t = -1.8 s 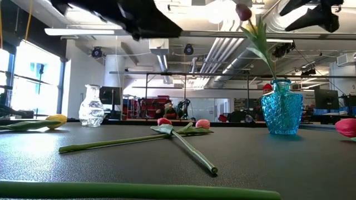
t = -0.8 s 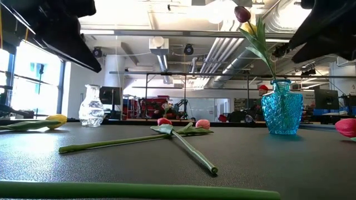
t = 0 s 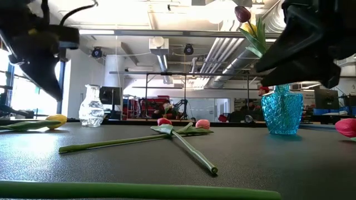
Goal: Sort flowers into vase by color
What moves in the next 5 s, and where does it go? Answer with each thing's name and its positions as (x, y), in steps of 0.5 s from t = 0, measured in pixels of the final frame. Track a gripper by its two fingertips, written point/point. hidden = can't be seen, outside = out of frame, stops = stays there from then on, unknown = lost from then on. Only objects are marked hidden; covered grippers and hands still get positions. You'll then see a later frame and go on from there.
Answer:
yellow tulip: (29, 124) (29, 124) (26, 126) (26, 126) (34, 119) (55, 101) (78, 86) (101, 72) (115, 71) (130, 57) (146, 49)
left gripper: (62, 98)/(59, 101) (49, 111)/(45, 112) (33, 131)/(29, 128) (33, 131)/(30, 129) (48, 121)/(46, 120) (84, 99)/(81, 99) (110, 79)/(107, 79) (136, 58)/(133, 59) (153, 49)/(150, 51) (169, 25)/(166, 28) (185, 5)/(182, 8)
right gripper: (255, 68)/(261, 83) (244, 76)/(250, 91) (244, 75)/(250, 91) (243, 74)/(249, 89) (243, 54)/(248, 72) (241, 14)/(244, 35) (229, 12)/(239, 25) (217, 11)/(235, 15) (197, 7)/(206, 23) (212, 3)/(220, 22) (201, 1)/(206, 4)

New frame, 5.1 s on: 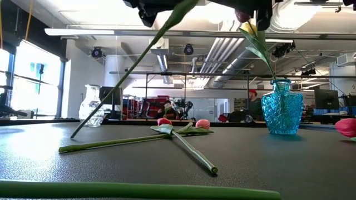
yellow tulip: (149, 48) (154, 42) (170, 30) (190, 11) hidden hidden (295, 23) (297, 26) (297, 38) (292, 44) (293, 35)
left gripper: (188, 1)/(185, 4) (193, 0)/(189, 0) (192, 0)/(188, 6) (187, 1)/(184, 14) (183, 4)/(181, 17) (180, 7)/(178, 20) (181, 11)/(179, 23) (181, 11)/(179, 23) (183, 23)/(180, 34) (179, 36)/(175, 46) (138, 75)/(135, 80)
right gripper: (199, 0)/(204, 0) (192, 0)/(195, 1) (194, 0)/(196, 0) (196, 0)/(197, 0) outside outside outside outside (305, 6)/(302, 12) (298, 6)/(295, 13) (299, 1)/(296, 3)

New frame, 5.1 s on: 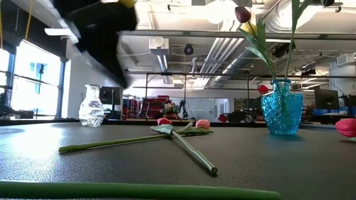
yellow tulip: (293, 32) (284, 47) (282, 52) stops
red tulip: (122, 190) (122, 190) (122, 190) (122, 189) hidden hidden (94, 40) (130, 37) (145, 13) (157, 14) (165, 21)
left gripper: (128, 84)/(125, 88) (35, 74)/(30, 76) outside outside outside outside (75, 45)/(68, 52) (145, 32)/(140, 39) (168, 7)/(162, 15) (178, 6)/(171, 13) (182, 14)/(175, 20)
right gripper: (299, 0)/(297, 0) outside outside outside outside outside outside outside (179, 23)/(183, 38) (183, 20)/(184, 35) (187, 17)/(186, 33)

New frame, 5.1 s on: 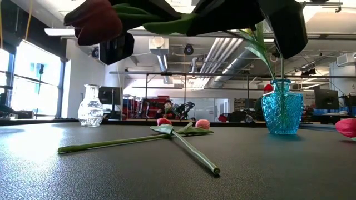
red tulip: (167, 22) (199, 20) (245, 12) (300, 21) (326, 18) (323, 12) hidden hidden hidden (279, 27) (280, 38)
left gripper: (182, 16)/(176, 21) (182, 4)/(172, 6) outside outside (181, 22)/(176, 29) (187, 45)/(182, 49) (191, 52)/(188, 55) (191, 53)/(188, 56) (188, 60)/(185, 62) (186, 63)/(183, 66) (185, 64)/(183, 67)
right gripper: (188, 17)/(186, 32) (184, 11)/(183, 19) outside outside outside outside outside outside outside (268, 8)/(270, 12) (268, 12)/(272, 21)

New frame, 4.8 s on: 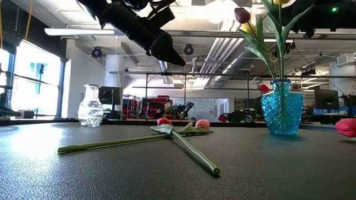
red tulip: (279, 33) (281, 46) (282, 52) (282, 59) (282, 65) (278, 69) stops
right gripper: (267, 17)/(269, 21) (270, 6)/(276, 21) (273, 12)/(279, 26) (277, 18)/(282, 31) (283, 28)/(288, 38) (299, 50)/(304, 59) (290, 73)/(298, 80) (277, 84)/(289, 87) (274, 84)/(288, 86) (274, 84)/(288, 86) (270, 85)/(288, 86)

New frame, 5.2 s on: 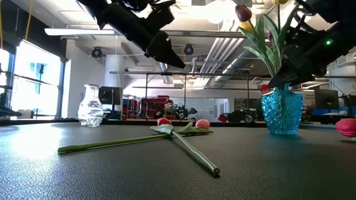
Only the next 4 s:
yellow tulip: (280, 52) (278, 52) (279, 51) (276, 57) (271, 65) (267, 69) (268, 67) stops
red tulip: (276, 71) (274, 71) (281, 64) (281, 69) (280, 77) (279, 82) stops
blue glass vase: (282, 108) (281, 108) (280, 101) (279, 104) (277, 108) (275, 111) stops
dark purple tulip: (265, 59) (263, 59) (270, 54) (269, 62) (266, 72) (263, 79) stops
yellow tulip: (267, 63) (264, 63) (267, 55) (267, 63) (266, 74) (264, 80) stops
right gripper: (268, 86)/(288, 86) (268, 89)/(286, 87) (268, 85)/(287, 84) (267, 88)/(285, 87) (265, 94)/(283, 93) (262, 97)/(281, 95) (266, 94)/(282, 93) (272, 94)/(286, 97) (273, 86)/(283, 94)

